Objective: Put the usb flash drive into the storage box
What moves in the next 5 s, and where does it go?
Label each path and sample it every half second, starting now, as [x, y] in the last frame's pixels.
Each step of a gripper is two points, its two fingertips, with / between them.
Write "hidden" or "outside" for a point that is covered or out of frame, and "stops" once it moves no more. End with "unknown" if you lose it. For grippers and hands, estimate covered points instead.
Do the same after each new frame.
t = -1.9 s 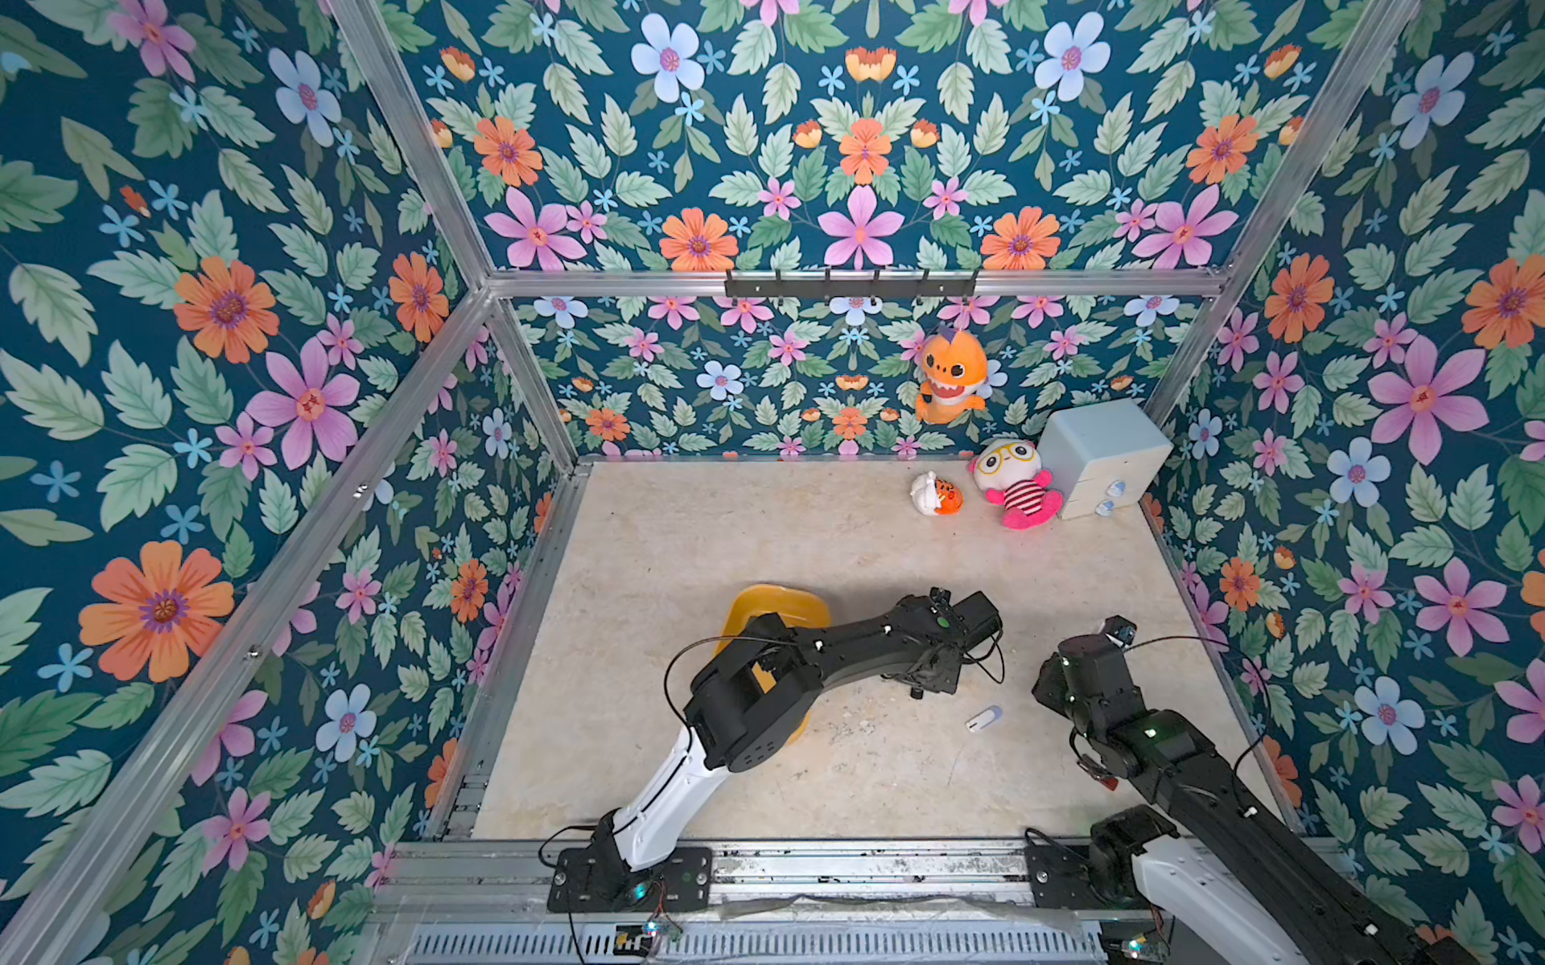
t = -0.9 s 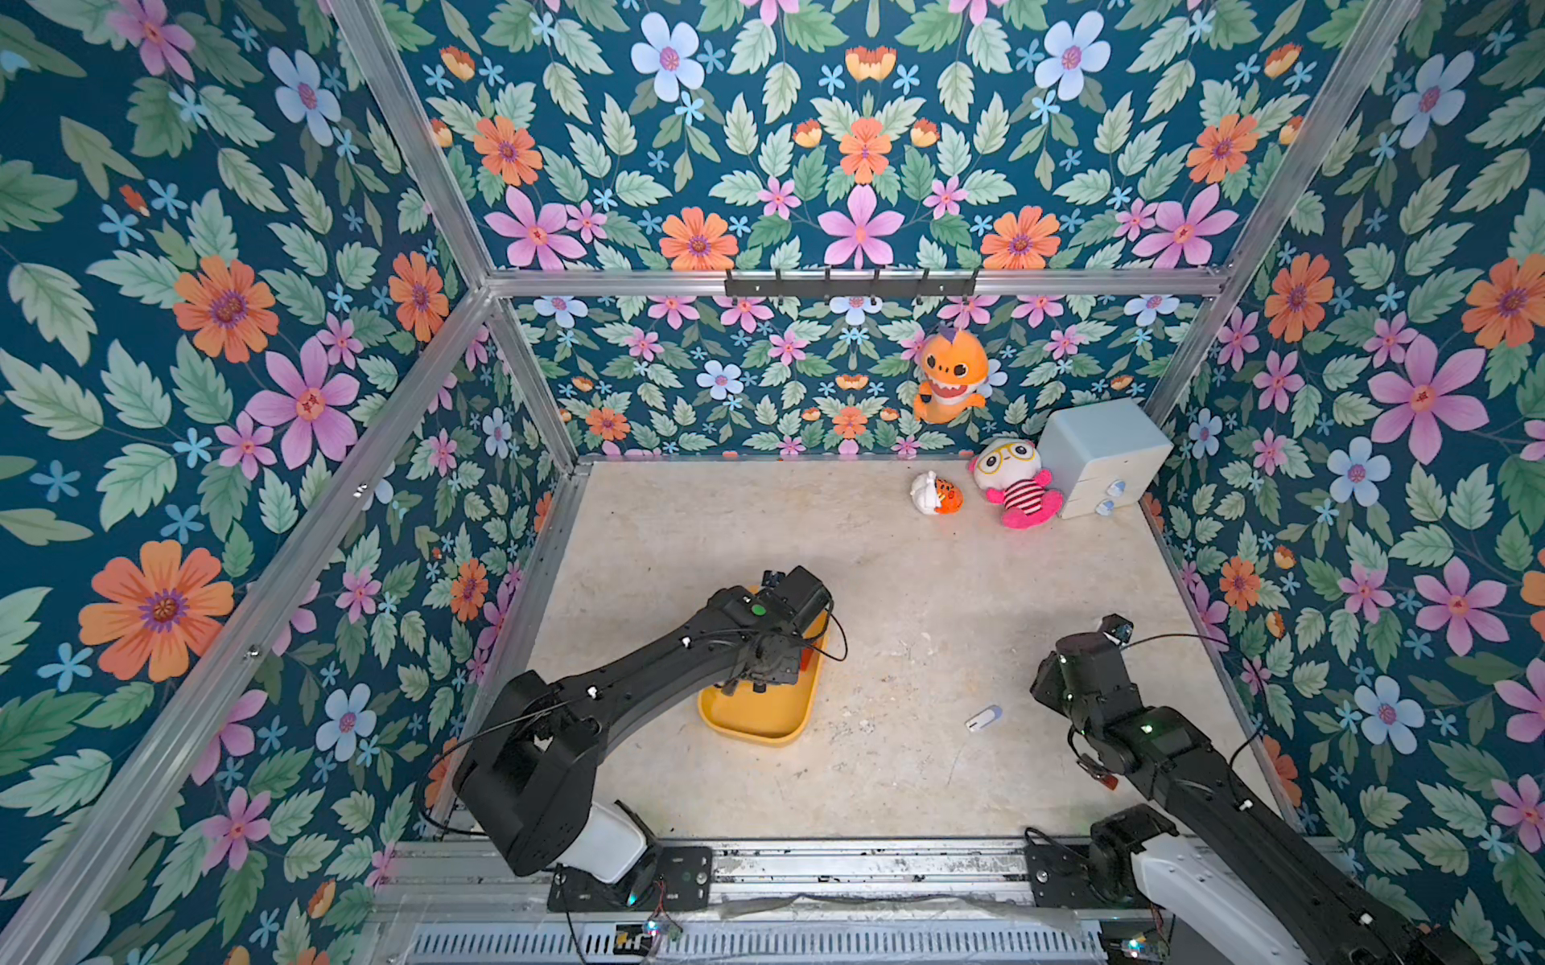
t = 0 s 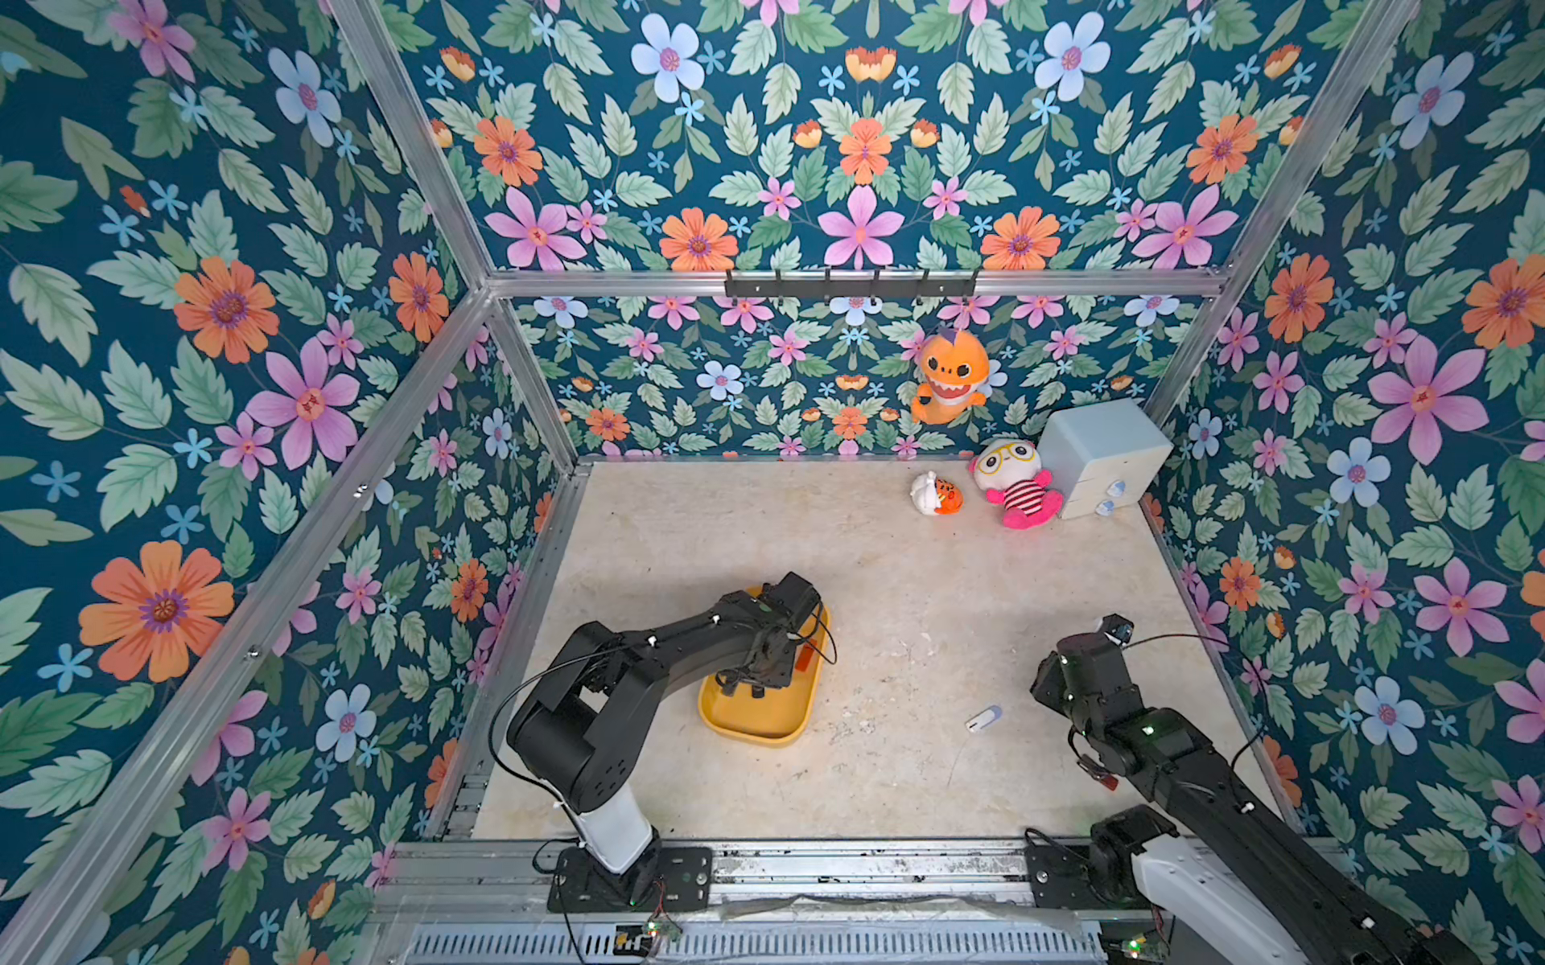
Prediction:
white usb flash drive: [985, 719] [985, 719] [985, 719] [985, 719] [980, 717] [974, 713] [967, 710] hidden hidden [770, 685] [768, 685]
left gripper: [746, 680]/[770, 683] [751, 647]/[777, 651] [728, 660]/[750, 667] [722, 668]/[746, 675] [724, 668]/[748, 675] [725, 667]/[749, 674] [726, 666]/[750, 673] [716, 668]/[740, 675] [693, 668]/[717, 675] stops
right gripper: [1033, 690]/[1050, 707] [1031, 688]/[1048, 704] [999, 710]/[1016, 729] [981, 714]/[998, 733] [967, 710]/[983, 727] [963, 706]/[977, 721] [959, 703]/[972, 716] [856, 668]/[871, 677] [774, 677]/[791, 681] [763, 687]/[779, 688] [758, 686]/[781, 688]

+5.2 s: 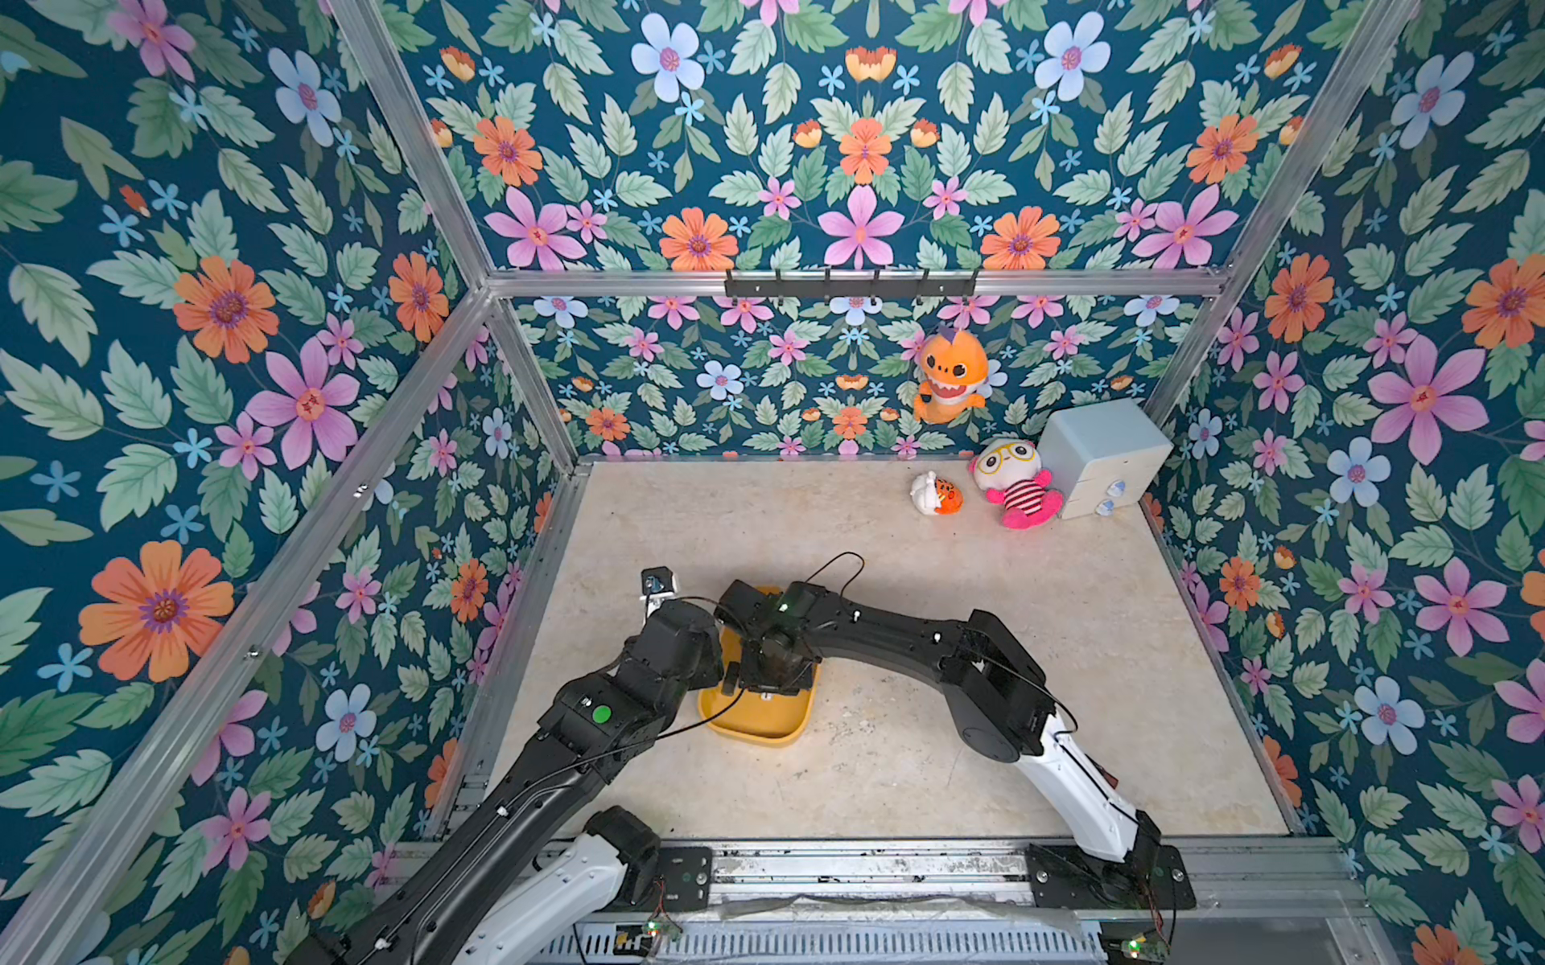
red and black usb flash drive: [1096, 772] [1096, 772] [1096, 772] [1096, 772] [1096, 772] [1097, 768] [1097, 766] [1083, 767] [1001, 729] hidden hidden
left gripper: [693, 666]/[717, 673] [762, 673]/[785, 681] [895, 697]/[914, 710] [1042, 737]/[1047, 757] [1085, 756]/[1068, 780] [1089, 757]/[1083, 786] [1090, 757]/[1091, 781] [1080, 760]/[1080, 774] [997, 726]/[1002, 738] [822, 680]/[838, 684] [787, 697]/[804, 697]
right gripper: [756, 685]/[782, 688] [895, 648]/[926, 666] [1046, 633]/[1076, 669] [1117, 646]/[1144, 693] [1121, 642]/[1150, 690] [1119, 642]/[1148, 690] [1117, 642]/[1146, 690] [1113, 643]/[1142, 692] [1098, 644]/[1126, 692] [1068, 638]/[1096, 680] [1060, 642]/[1089, 680]

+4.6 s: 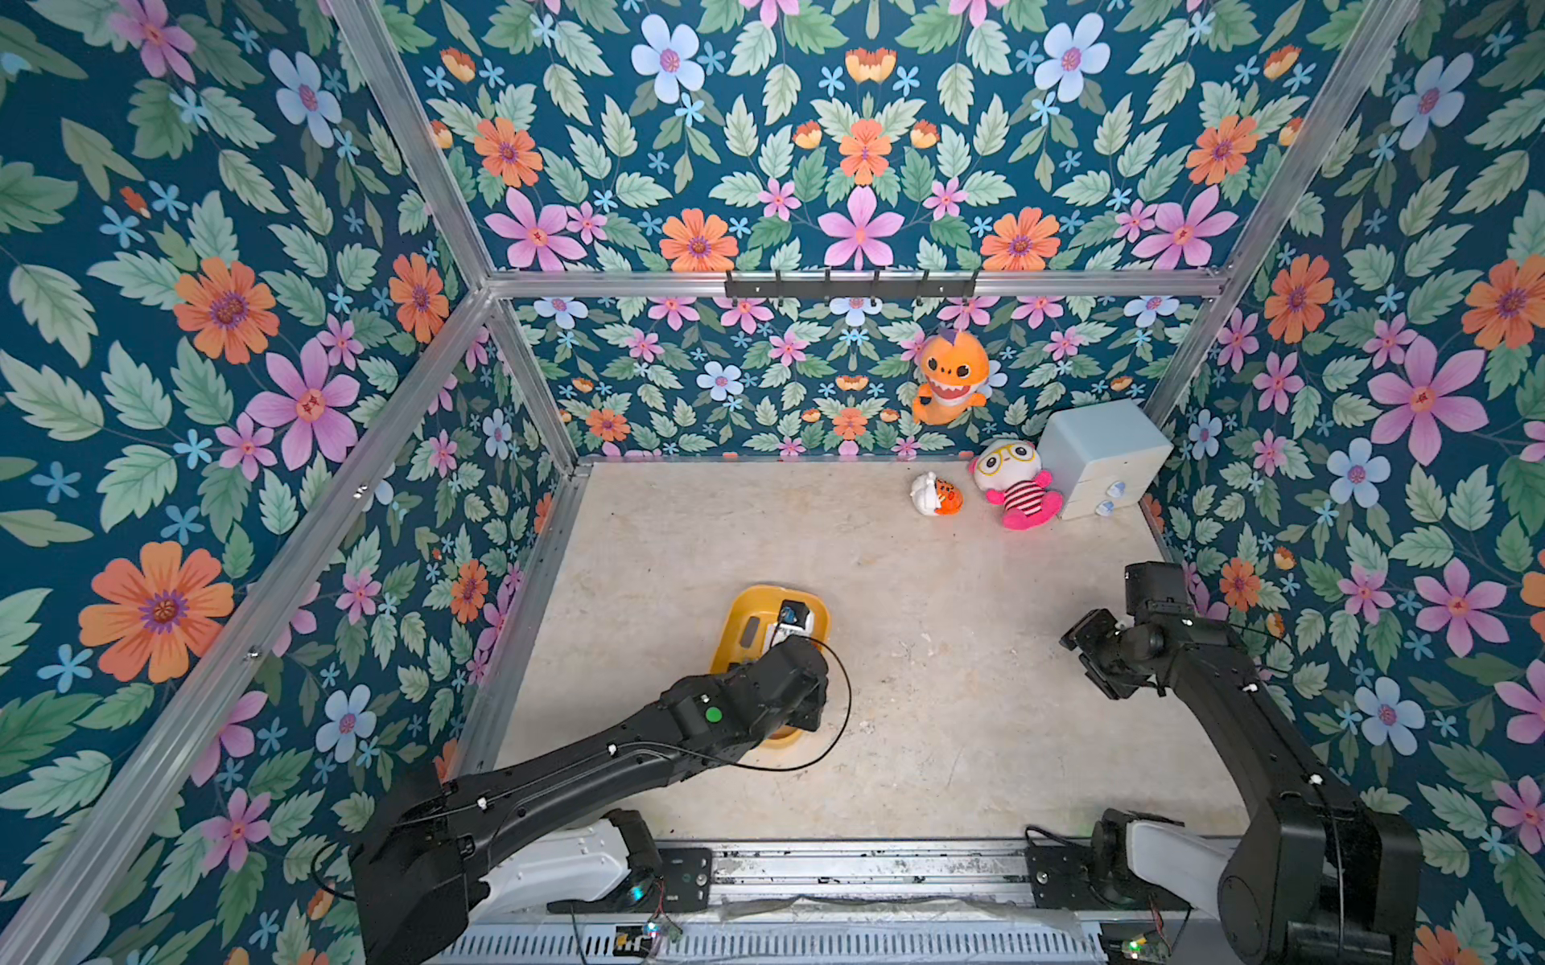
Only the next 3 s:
left gripper: [789, 692]/[806, 695] [786, 698]/[803, 698] [762, 689]/[786, 684] [659, 626]/[685, 619] [603, 605]/[646, 595] [590, 604]/[655, 592] [606, 586]/[676, 581]
right gripper: [1062, 637]/[1091, 678] [1059, 643]/[1088, 681] [1053, 641]/[1078, 677] [1032, 614]/[1037, 648] [1038, 602]/[1050, 625] [1058, 596]/[1097, 608] [1065, 584]/[1125, 601]

